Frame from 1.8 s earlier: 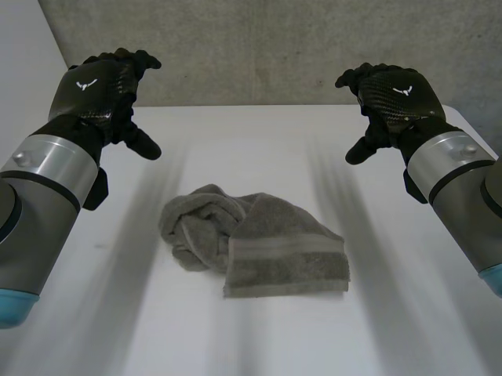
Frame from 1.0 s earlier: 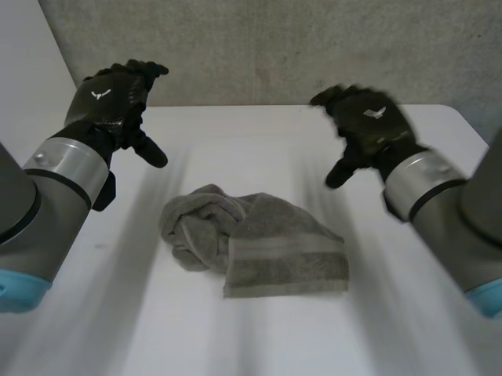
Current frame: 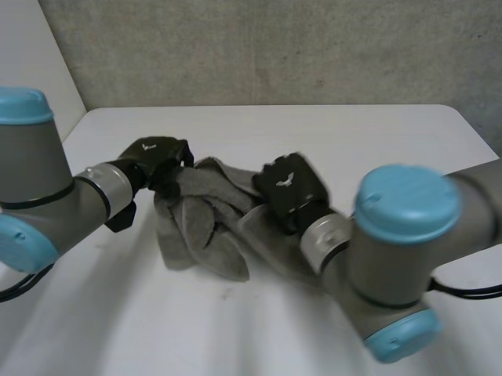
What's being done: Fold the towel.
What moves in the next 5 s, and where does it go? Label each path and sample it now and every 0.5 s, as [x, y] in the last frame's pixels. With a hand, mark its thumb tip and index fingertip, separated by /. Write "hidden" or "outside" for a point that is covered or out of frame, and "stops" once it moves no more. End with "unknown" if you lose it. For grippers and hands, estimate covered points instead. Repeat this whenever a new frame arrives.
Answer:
grey towel: [239, 221] [242, 197] [244, 174] [255, 232] [255, 232] [255, 232] [256, 231] [259, 229] [270, 165] [263, 160] [256, 195]
left hand: [173, 193]/[190, 164] [178, 195]/[193, 166] [182, 197]/[195, 168] [198, 239]/[233, 180] [185, 222]/[212, 156] [199, 241]/[220, 197] [193, 251]/[212, 209] [188, 258]/[208, 214] [188, 151]/[206, 120] [179, 163]/[194, 136] [174, 224]/[190, 188]
right hand: [272, 213]/[256, 184] [299, 187]/[279, 159] [325, 161]/[302, 134] [350, 257]/[319, 228] [357, 248]/[340, 189] [346, 245]/[336, 217] [363, 225]/[351, 199] [383, 204]/[368, 174] [385, 119]/[371, 90] [370, 143]/[354, 114] [369, 213]/[349, 183]

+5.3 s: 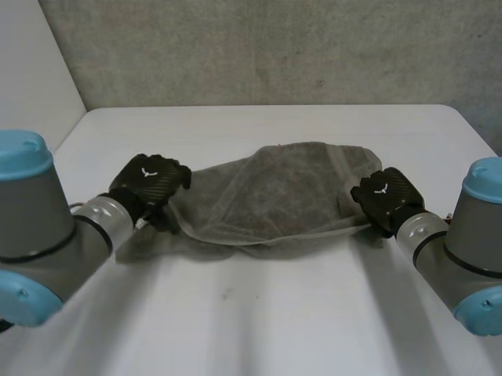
grey towel: [258, 205] [257, 206] [262, 205] [290, 199] [284, 212] [263, 164] [262, 166] [267, 181] [266, 180] [272, 199] [281, 219]
left hand: [170, 230]/[187, 186] [170, 216]/[187, 190] [159, 198]/[177, 185] [106, 158]/[129, 140] [126, 177]/[145, 161] [130, 176]/[145, 157] [129, 185]/[144, 164] [126, 197]/[143, 174] [125, 202]/[141, 179] [113, 230]/[132, 209] [114, 232]/[134, 214]
right hand: [378, 229]/[358, 199] [380, 225]/[361, 195] [393, 211]/[372, 181] [454, 155]/[418, 122] [405, 183]/[376, 160] [367, 194]/[346, 173] [376, 213]/[363, 189] [397, 235]/[391, 206] [403, 222]/[395, 201] [436, 224]/[421, 209] [449, 211]/[431, 193]

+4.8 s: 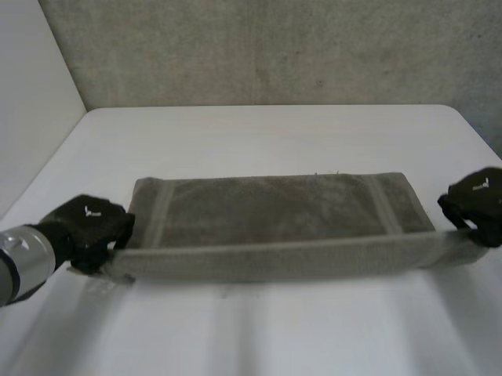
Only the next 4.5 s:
grey towel: [282, 228] [280, 207] [281, 209] [291, 213] [316, 217] [293, 208] [271, 218] [253, 223] [238, 226] [228, 227]
left hand: [96, 267]/[119, 248] [141, 180]/[156, 164] [144, 194]/[171, 148] [147, 205]/[180, 141] [148, 212]/[180, 146] [140, 210]/[170, 142] [181, 206]/[211, 140] [187, 204]/[212, 138] [168, 202]/[188, 136] [157, 201]/[174, 135]
right hand: [478, 238]/[458, 224] [406, 170]/[391, 147] [420, 205]/[403, 174] [438, 215]/[421, 181] [462, 187]/[449, 158] [264, 186]/[236, 157] [300, 219]/[272, 166] [291, 234]/[261, 174] [252, 237]/[220, 180] [229, 239]/[195, 183]

